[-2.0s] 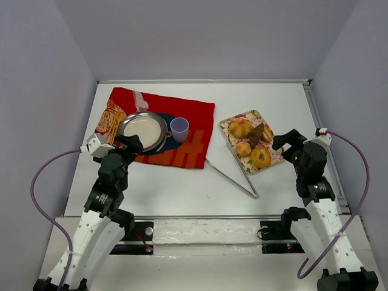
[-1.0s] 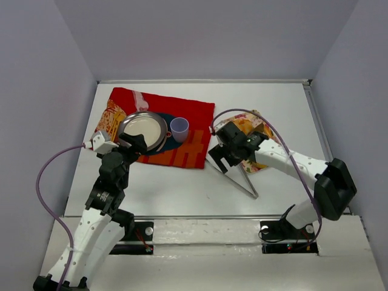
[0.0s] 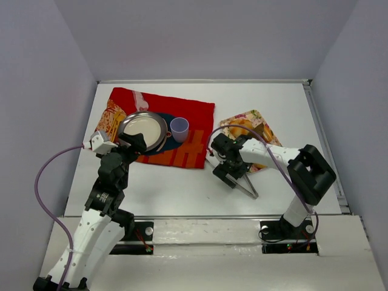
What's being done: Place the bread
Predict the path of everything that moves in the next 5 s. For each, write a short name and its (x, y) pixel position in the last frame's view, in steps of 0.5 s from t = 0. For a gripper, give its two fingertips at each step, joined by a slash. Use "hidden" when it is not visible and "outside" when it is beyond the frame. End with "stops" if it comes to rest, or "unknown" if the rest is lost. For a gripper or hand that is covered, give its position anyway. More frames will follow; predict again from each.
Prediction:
metal tongs: (235, 173) (235, 173) (232, 175) (227, 180) (228, 186) (230, 166) (246, 154) (263, 163) (265, 169) (266, 171) (273, 150)
ring-shaped bagel bread: (261, 157) (261, 157) (259, 157) (257, 156) (256, 156) (256, 156) (256, 156) (256, 156) (256, 156) (256, 154) (260, 121)
robot's right gripper: (235, 186)/(247, 171) (234, 186)/(247, 171) (229, 182)/(241, 170) (222, 184)/(235, 172) (225, 188)/(232, 184) (226, 167)/(235, 164) (239, 153)/(253, 152) (266, 164)/(279, 167) (261, 172)/(274, 175) (264, 173)/(265, 173) (270, 151)/(272, 151)

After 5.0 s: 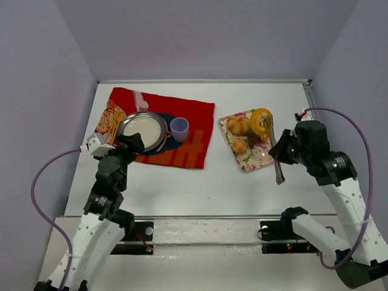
metal tongs: (274, 150) (209, 118) (167, 115) (161, 132) (163, 132) (167, 123) (236, 106) (278, 108) (286, 120) stops
ring-shaped bagel bread: (261, 121) (183, 99) (141, 105) (137, 129) stops
robot's left gripper: (122, 144)/(138, 133) (122, 148)/(138, 136) (119, 152)/(133, 138) (118, 154)/(132, 139) (118, 154)/(132, 139) (118, 154)/(132, 139) (118, 154)/(132, 139) (120, 150)/(135, 136) stops
robot's right gripper: (270, 151)/(272, 151) (209, 122)/(211, 121) (163, 120)/(165, 120) (161, 137)/(166, 134) (160, 138)/(167, 133) (159, 131)/(166, 126) (217, 110)/(223, 108) (279, 111)/(285, 111) (283, 124)/(297, 125) (292, 106)/(312, 111) (281, 131)/(296, 143)

